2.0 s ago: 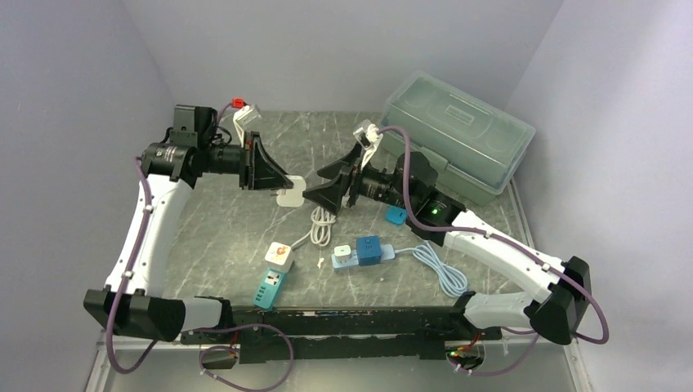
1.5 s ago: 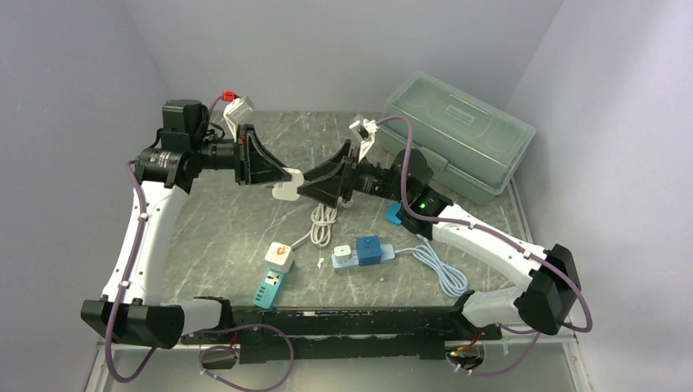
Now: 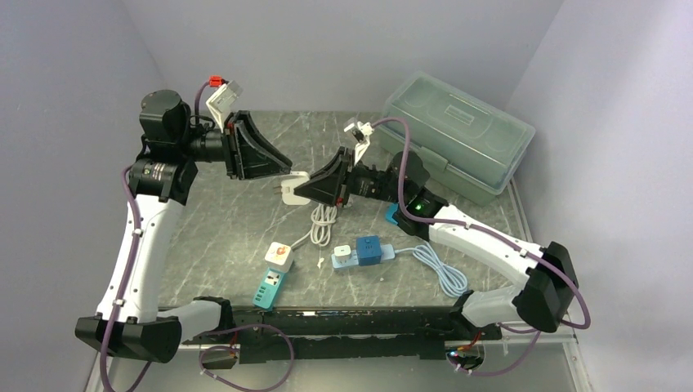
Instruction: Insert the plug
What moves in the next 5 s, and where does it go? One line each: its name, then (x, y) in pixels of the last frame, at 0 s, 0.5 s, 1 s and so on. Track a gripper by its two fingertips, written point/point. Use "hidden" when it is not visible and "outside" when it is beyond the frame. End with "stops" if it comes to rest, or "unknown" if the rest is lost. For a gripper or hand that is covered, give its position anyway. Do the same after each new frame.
flat white plug adapter: (295, 188) (297, 192) (300, 192) (302, 190) (303, 186) (303, 184) (303, 183) (303, 182) (315, 200) (329, 225) (333, 227)
robot's left gripper: (291, 164)/(290, 169) (292, 165)/(291, 183) (294, 183)/(294, 185) (298, 180)/(298, 182) (299, 176)/(299, 178) (299, 174)/(298, 176) (299, 174)/(299, 176) (299, 172)/(299, 174) (290, 168)/(297, 195) (276, 226)/(274, 258) (285, 239)/(276, 271)
robot's right gripper: (295, 188)/(296, 185) (295, 191)/(296, 188) (297, 195)/(298, 189) (293, 193)/(294, 186) (292, 191)/(292, 186) (286, 194)/(285, 189) (287, 196)/(286, 187) (289, 187)/(289, 183) (305, 206)/(307, 201) (323, 233)/(326, 229) (327, 232)/(330, 228)

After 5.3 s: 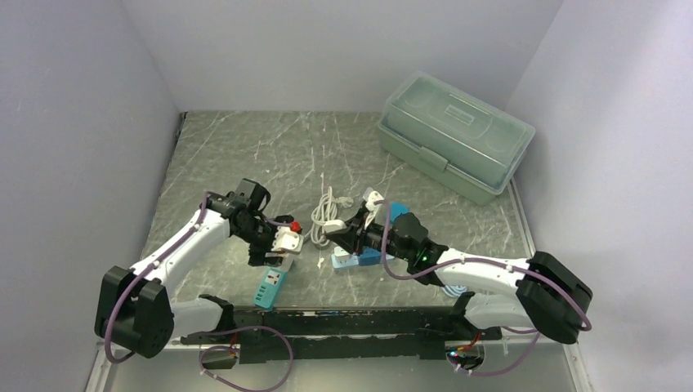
flat white plug adapter: (335, 227) (320, 236) (307, 241) (315, 232) (325, 222) (334, 214) (337, 210) stops
white cube socket adapter: (281, 257) (280, 251) (276, 243) (288, 238) (300, 233) (304, 223) (307, 215) stops
teal power strip: (274, 282) (275, 275) (276, 268) (289, 266) (304, 264) stops
robot's left gripper: (285, 239)/(277, 265) (279, 237)/(277, 256) (274, 232)/(274, 251) (297, 226)/(296, 244) (304, 229)/(303, 248) (300, 213)/(300, 234) (302, 200)/(301, 223) stops
robot's right gripper: (326, 234)/(329, 230) (311, 249)/(314, 244) (299, 246)/(301, 241) (306, 232)/(308, 227) (315, 225)/(318, 220) (329, 217)/(331, 211) (330, 215)/(332, 209) (326, 210)/(328, 203) stops

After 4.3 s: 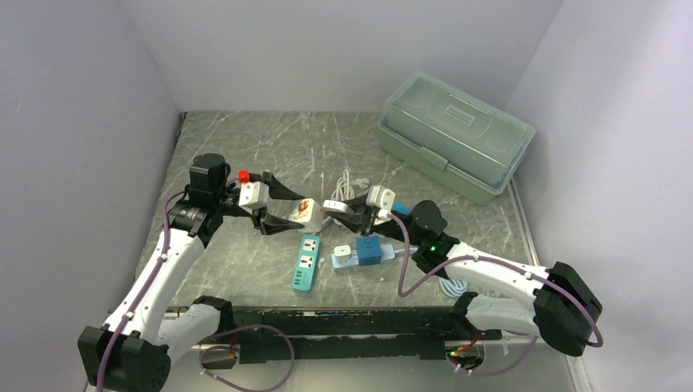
flat white plug adapter: (336, 207) (336, 207) (335, 207) (335, 207) (335, 205) (337, 207) (339, 206) (353, 196) (362, 195) stops
white cube socket adapter: (307, 213) (308, 214) (308, 214) (307, 211) (306, 208) (309, 204) (309, 199) (313, 217) (321, 240) (318, 240) (313, 242)
robot's left gripper: (305, 201)/(303, 224) (306, 202)/(304, 225) (306, 201)/(304, 224) (306, 199)/(305, 222) (307, 196)/(307, 219) (308, 191)/(309, 214) (309, 182)/(309, 207) (315, 210)/(312, 231) (325, 229)/(319, 248) (323, 231)/(319, 250) (314, 231)/(311, 250)
robot's right gripper: (326, 211)/(328, 204) (328, 211)/(330, 204) (326, 211)/(328, 205) (325, 211)/(327, 205) (324, 211)/(327, 205) (323, 214)/(325, 209) (325, 215)/(326, 210) (350, 193)/(354, 188) (353, 198)/(357, 194) stops

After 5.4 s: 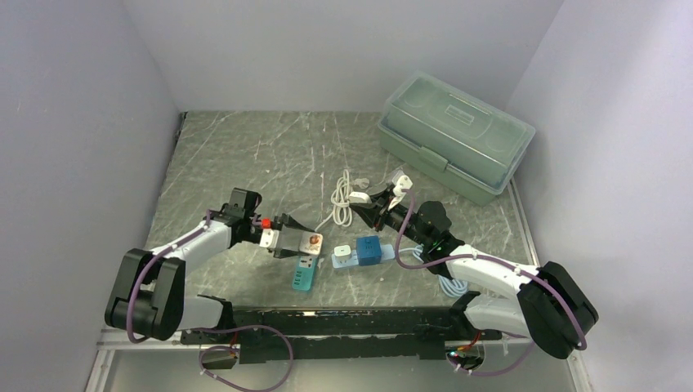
flat white plug adapter: (360, 198) (360, 198) (361, 198) (361, 197) (361, 197) (361, 197) hidden hidden (366, 227) hidden (366, 227)
white cube socket adapter: (311, 244) (309, 242) (308, 239) (307, 238) (308, 241) (311, 245) (319, 265) (327, 285) (327, 286) (327, 286) hidden
robot's left gripper: (313, 234)/(309, 253) (312, 234)/(307, 253) (309, 236)/(306, 249) (309, 238)/(307, 248) (310, 243)/(308, 251) (311, 240)/(306, 254) (310, 238)/(299, 262) (306, 222)/(294, 254) (289, 202)/(288, 234) (267, 189)/(277, 219) (260, 191)/(271, 220)
robot's right gripper: (351, 203)/(354, 199) (351, 203)/(354, 199) (351, 203)/(354, 199) (352, 202)/(355, 198) (352, 202)/(355, 198) (352, 202)/(355, 198) (350, 204)/(354, 200) (354, 212)/(357, 210) (352, 220)/(377, 215) (329, 238)/(355, 218) (323, 308)/(345, 283)

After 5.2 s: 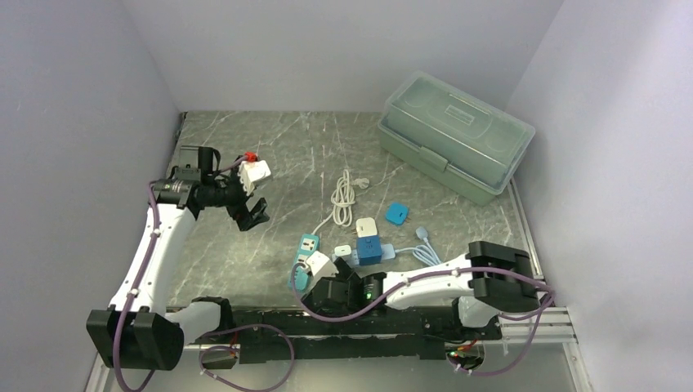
white cube socket adapter: hidden hidden hidden hidden (288, 264) (281, 257) (271, 239) (282, 220) (286, 199) (287, 188) (287, 186)
robot's left gripper: (256, 189)/(269, 217) (253, 188)/(266, 217) (258, 191)/(269, 220) (268, 210)/(267, 249) (273, 221)/(269, 255) (273, 227)/(269, 262) (275, 226)/(271, 256) (283, 219)/(280, 240) (282, 189)/(283, 203) (283, 189)/(284, 198) (283, 185)/(284, 189)
robot's right gripper: (319, 309)/(341, 284) (305, 295)/(328, 272) (314, 296)/(331, 275) (294, 277)/(298, 247) (284, 286)/(276, 255) (279, 274)/(274, 245) (269, 255)/(266, 228) (270, 234)/(272, 205) (285, 207)/(297, 179) (295, 188)/(304, 171) (290, 187)/(290, 183)

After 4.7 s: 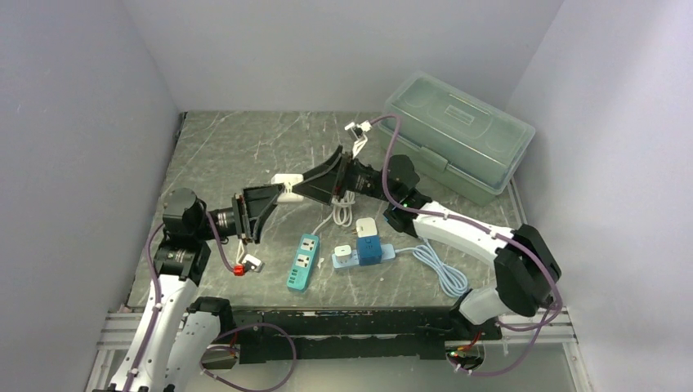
white cube socket adapter: (288, 188) (287, 185) (287, 189) (290, 193) (278, 198) (276, 198) (278, 197) (303, 207) (315, 213) (310, 239) hidden
robot's left gripper: (283, 187)/(284, 194) (282, 184)/(283, 188) (281, 182)/(279, 201) (277, 179)/(282, 217) (282, 181)/(286, 206) (280, 182)/(285, 206) (281, 181)/(285, 205) (272, 174)/(283, 208) (247, 173)/(266, 199) (237, 186)/(259, 204) (226, 189)/(251, 200)
robot's right gripper: (293, 187)/(298, 177) (289, 183)/(287, 183) (292, 186)/(292, 183) (294, 193)/(297, 184) (280, 198)/(284, 188) (269, 202)/(280, 186) (270, 201)/(276, 191) (294, 207)/(306, 194) (313, 215)/(326, 200) (309, 241)/(318, 225) (309, 251)/(314, 234)

